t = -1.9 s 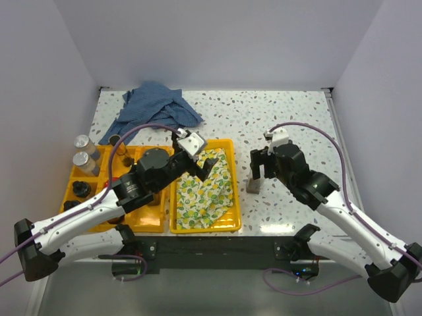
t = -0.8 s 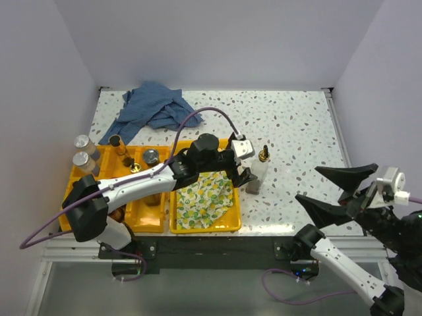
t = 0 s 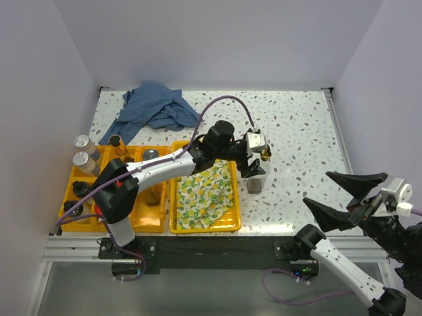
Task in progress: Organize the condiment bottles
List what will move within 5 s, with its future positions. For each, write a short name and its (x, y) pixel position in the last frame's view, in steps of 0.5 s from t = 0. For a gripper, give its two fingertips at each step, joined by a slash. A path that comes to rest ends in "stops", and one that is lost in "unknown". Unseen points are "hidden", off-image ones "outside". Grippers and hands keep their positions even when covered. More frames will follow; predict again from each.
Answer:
glass bottle with gold pourer and dark base: (259, 172) (260, 171) (256, 170) (245, 161) (212, 173) (192, 199) (170, 203) hidden hidden hidden (149, 197)
robot's left gripper: (262, 152)/(265, 171) (259, 157)/(264, 175) (260, 158)/(266, 171) (243, 144)/(254, 156) (206, 152)/(220, 161) (189, 177)/(205, 185) (167, 180)/(184, 185) (149, 175)/(167, 177) (142, 176)/(159, 177) (141, 176)/(159, 177) (139, 178)/(157, 180)
robot's right gripper: (304, 193)/(325, 169) (304, 187)/(327, 167) (308, 187)/(332, 167) (307, 186)/(331, 167) (303, 186)/(327, 167) (299, 182)/(321, 163) (296, 183)/(317, 163) (294, 181)/(314, 162) (292, 181)/(312, 162) (288, 179)/(308, 160) (287, 178)/(308, 160)

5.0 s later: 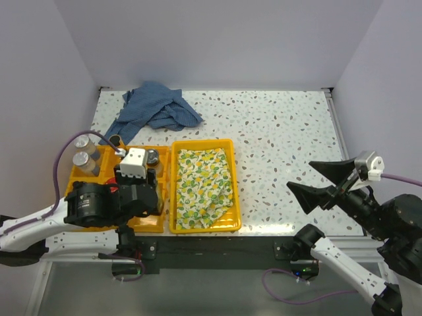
robot's left gripper: (139, 178)/(157, 180) (132, 180)/(149, 182) (130, 178)/(148, 179) (136, 175)/(154, 176) (134, 178)/(151, 178) (133, 181)/(150, 180) (136, 184)/(153, 182) (132, 183)/(155, 179) (129, 177)/(153, 171) (117, 158)/(134, 154) (140, 127)/(151, 127)

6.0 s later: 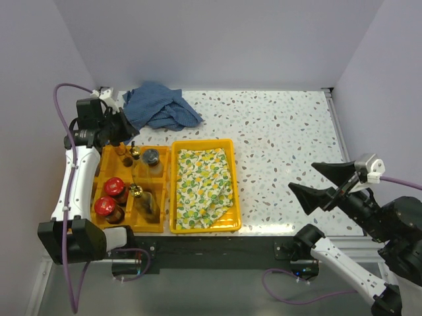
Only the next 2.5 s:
clear glass bottle with gold pourer: (141, 171) (141, 179) (140, 188) stops
robot's left gripper: (138, 131)/(138, 131) (142, 139)/(142, 139) (134, 128)/(134, 128) (161, 102)/(172, 104) (165, 114)/(183, 128) (172, 124)/(187, 139)
robot's right gripper: (289, 179)/(310, 161) (289, 180)/(311, 162) (291, 181)/(312, 162) (284, 165)/(308, 158) (278, 156)/(302, 156) (269, 144)/(294, 143)

